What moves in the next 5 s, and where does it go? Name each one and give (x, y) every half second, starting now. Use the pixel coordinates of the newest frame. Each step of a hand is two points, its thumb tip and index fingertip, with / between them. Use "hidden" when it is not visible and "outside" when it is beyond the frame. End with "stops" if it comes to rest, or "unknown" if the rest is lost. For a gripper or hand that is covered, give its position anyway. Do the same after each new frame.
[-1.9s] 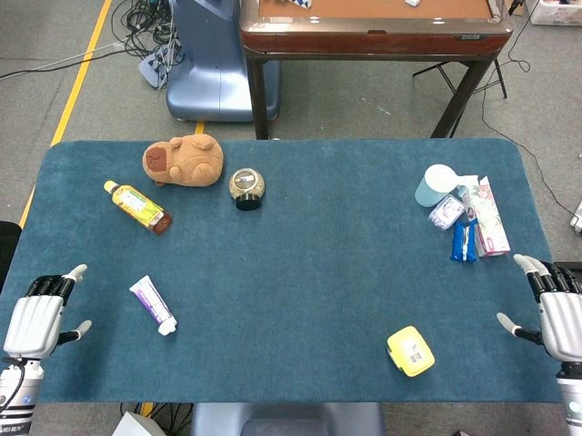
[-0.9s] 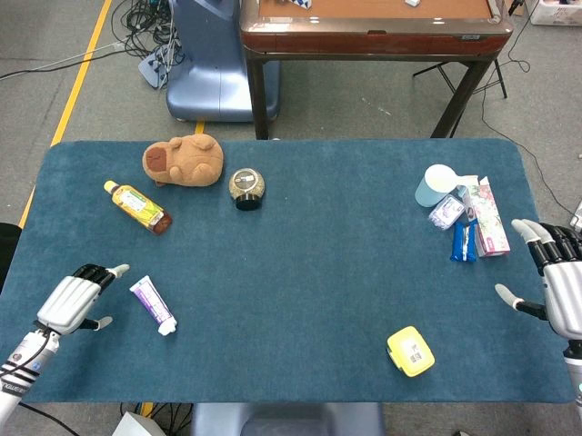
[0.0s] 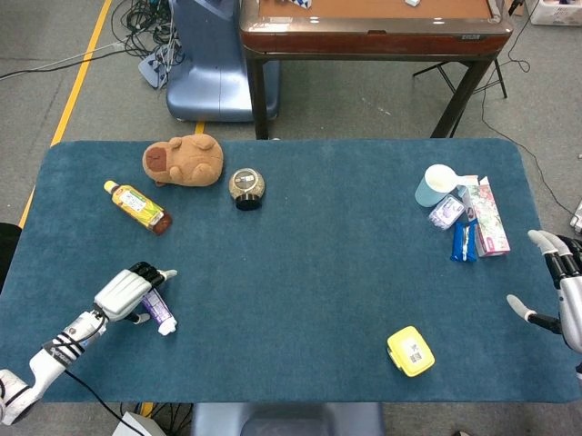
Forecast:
purple and white toothpaste tube: (154, 305) (163, 282) (162, 283) (156, 295) (154, 297) (154, 298) stops
left robot hand: (148, 316)/(176, 272) (156, 292)/(172, 250) (150, 295)/(166, 265) (140, 304)/(152, 280) (130, 309)/(142, 280) (129, 305)/(143, 281) (128, 304)/(142, 283) (136, 310)/(148, 284) (148, 313)/(158, 285) (149, 313)/(157, 289) (147, 315)/(154, 291)
right robot hand: (508, 297)/(529, 233) (518, 302)/(543, 237) (520, 302)/(545, 239) (516, 304)/(542, 241) (517, 307)/(543, 244) (519, 309)/(546, 246) (517, 309)/(543, 247) (517, 310)/(542, 247) (522, 313)/(548, 250) stops

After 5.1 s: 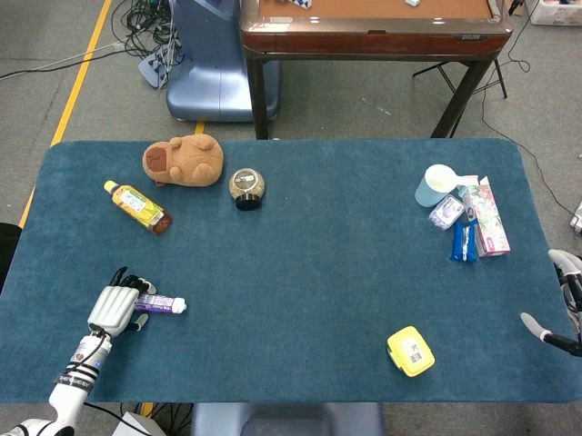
purple and white toothpaste tube: (155, 302) (155, 303) (157, 300) (176, 286) (207, 269) (229, 260) (240, 260) (242, 259) (238, 255) (231, 253) (231, 255)
left robot hand: (146, 315)/(154, 292) (149, 313)/(154, 293) (152, 307)/(154, 292) (170, 293)/(172, 279) (200, 276)/(202, 262) (222, 269)/(225, 254) (233, 269)/(236, 254) (236, 267)/(238, 252) (228, 265)/(229, 249) (221, 263)/(222, 248) (221, 265)/(222, 250)
right robot hand: (522, 314)/(549, 252) (524, 315)/(553, 252) (518, 313)/(542, 249) (466, 308)/(476, 246) (384, 304)/(372, 246) (324, 305)/(306, 250) (292, 304)/(275, 252) (279, 301)/(264, 250) (285, 294)/(274, 245) (282, 296)/(271, 248) (274, 293)/(263, 240)

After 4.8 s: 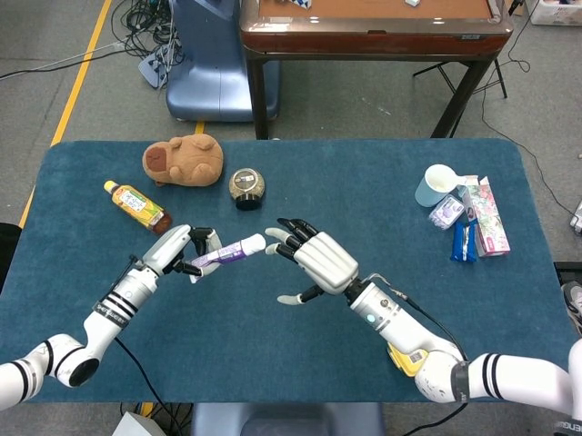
purple and white toothpaste tube: (227, 254) (236, 256) (243, 255) (245, 252) (242, 252) (240, 252) (235, 255) (225, 268) (216, 280) (214, 285) (214, 286)
left robot hand: (217, 264)/(218, 249) (226, 267)/(227, 251) (233, 267)/(235, 250) (234, 265)/(238, 246) (231, 265)/(236, 246) (233, 262)/(234, 246) (230, 265)/(228, 250) (218, 276)/(220, 262) (206, 284)/(213, 269) (183, 276)/(195, 255) (129, 272)/(140, 247)
right robot hand: (279, 299)/(267, 251) (267, 284)/(255, 225) (250, 271)/(240, 205) (235, 263)/(225, 200) (228, 263)/(219, 200) (229, 267)/(219, 202) (252, 263)/(238, 194) (285, 256)/(275, 186) (315, 253)/(314, 185) (354, 255)/(357, 190) (416, 271)/(428, 206)

